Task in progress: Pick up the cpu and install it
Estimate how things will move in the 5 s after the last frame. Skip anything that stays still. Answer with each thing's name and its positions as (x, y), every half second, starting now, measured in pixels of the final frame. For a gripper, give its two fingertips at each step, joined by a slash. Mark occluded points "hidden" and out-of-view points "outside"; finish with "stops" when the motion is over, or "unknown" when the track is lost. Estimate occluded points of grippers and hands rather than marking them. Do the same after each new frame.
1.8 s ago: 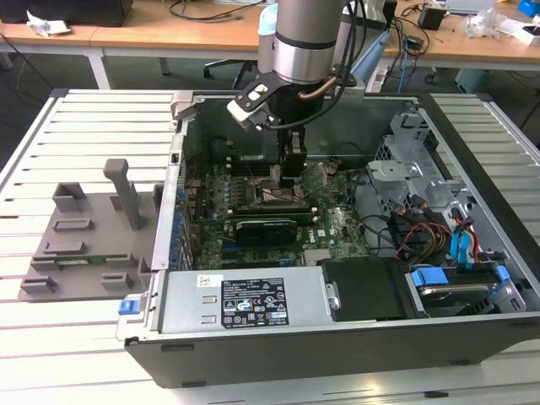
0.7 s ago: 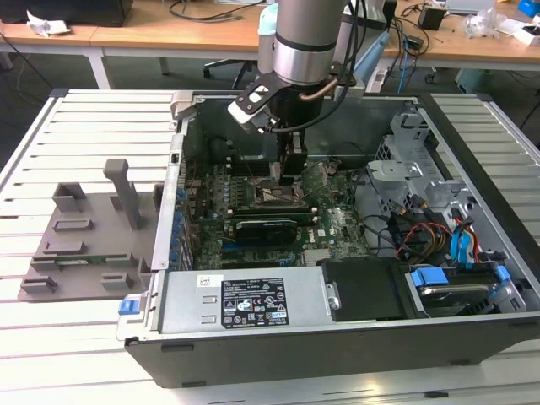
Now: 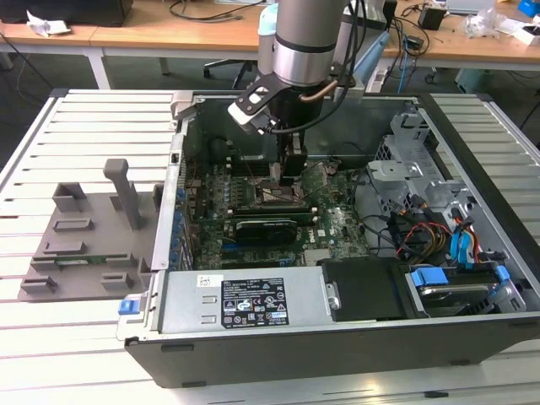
silver square CPU: (283, 172) (283, 174) (282, 175) (280, 175) (279, 175) (278, 176) (277, 176) (276, 179) (276, 183) (276, 187) (276, 188)
gripper: (285, 185)/(282, 167) (284, 187)/(281, 169) (283, 187)/(280, 170) (281, 187)/(278, 169) (280, 188)/(278, 170) (280, 189)/(277, 172) (279, 188)/(276, 171) (277, 191)/(274, 174) (277, 195)/(274, 178) (276, 198)/(274, 181) (276, 200)/(274, 183)

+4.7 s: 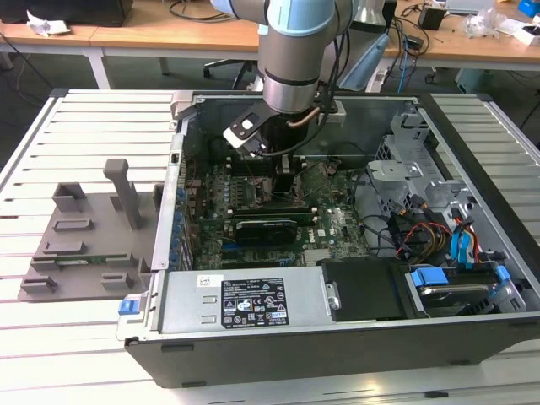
gripper: (276, 199)/(274, 183) (276, 201)/(274, 184) (276, 202)/(274, 185) (276, 203)/(273, 183) (276, 201)/(273, 182) (275, 200)/(273, 181) (276, 197)/(273, 178) (276, 194)/(273, 174) (277, 189)/(274, 170) (276, 178)/(275, 172) (276, 170)/(276, 170)

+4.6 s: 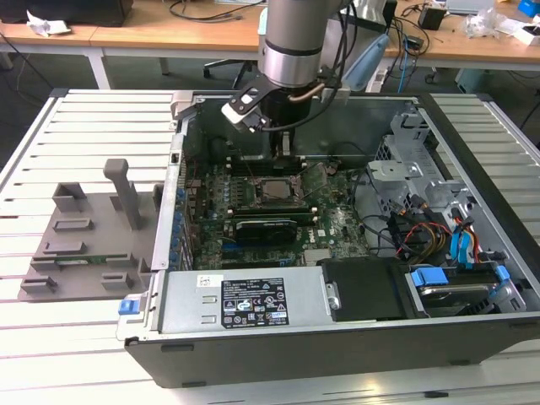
gripper: (276, 176)/(275, 172) (276, 170)/(276, 169) (276, 166)/(276, 166) (277, 161)/(277, 161) (277, 156)/(277, 156) (278, 152)/(278, 152) (278, 152)/(278, 152) (278, 152)/(278, 152) (278, 152)/(278, 152) (281, 152)/(281, 152) (289, 152)/(289, 152)

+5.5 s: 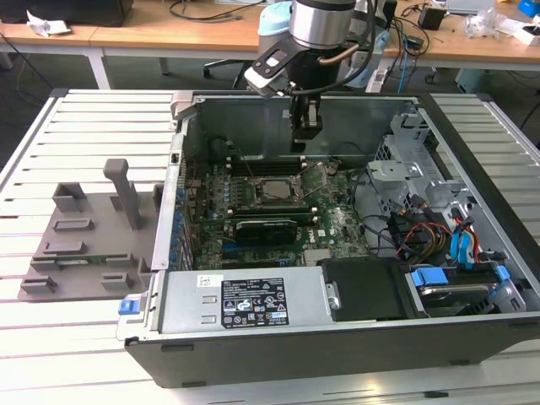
metal CPU socket retention frame: (311, 181) (311, 181) (311, 181) (311, 181) (311, 181) (311, 180) (310, 180) (306, 178) (302, 177) (298, 176) (297, 176)
gripper: (297, 152)/(297, 152) (304, 153)/(304, 153) (318, 156)/(318, 156) (331, 162)/(331, 162) (336, 167)/(336, 167) (334, 172)/(334, 172) (326, 173)/(326, 173) (320, 173)/(320, 173) (315, 173)/(315, 173) (308, 173)/(308, 173) (305, 173)/(305, 173)

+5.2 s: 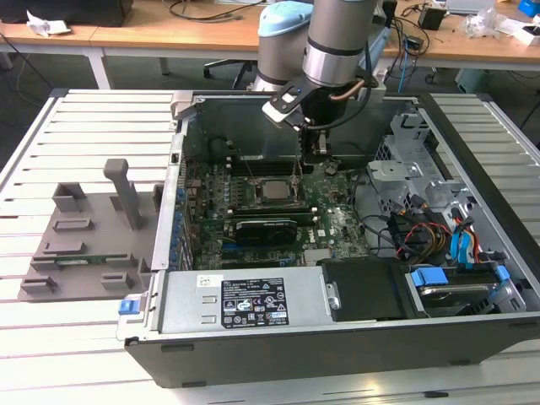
metal CPU socket retention frame: (296, 176) (293, 177) (290, 178) (286, 179) (281, 181) (278, 186) stops
gripper: (304, 173)/(304, 173) (300, 173)/(300, 173) (295, 175)/(295, 174) (286, 179)/(286, 179) (274, 183)/(274, 183) (264, 188)/(264, 187) (260, 190)/(260, 190) (275, 188)/(275, 188) (266, 189)/(266, 189) (269, 190)/(269, 190) (280, 189)/(280, 189)

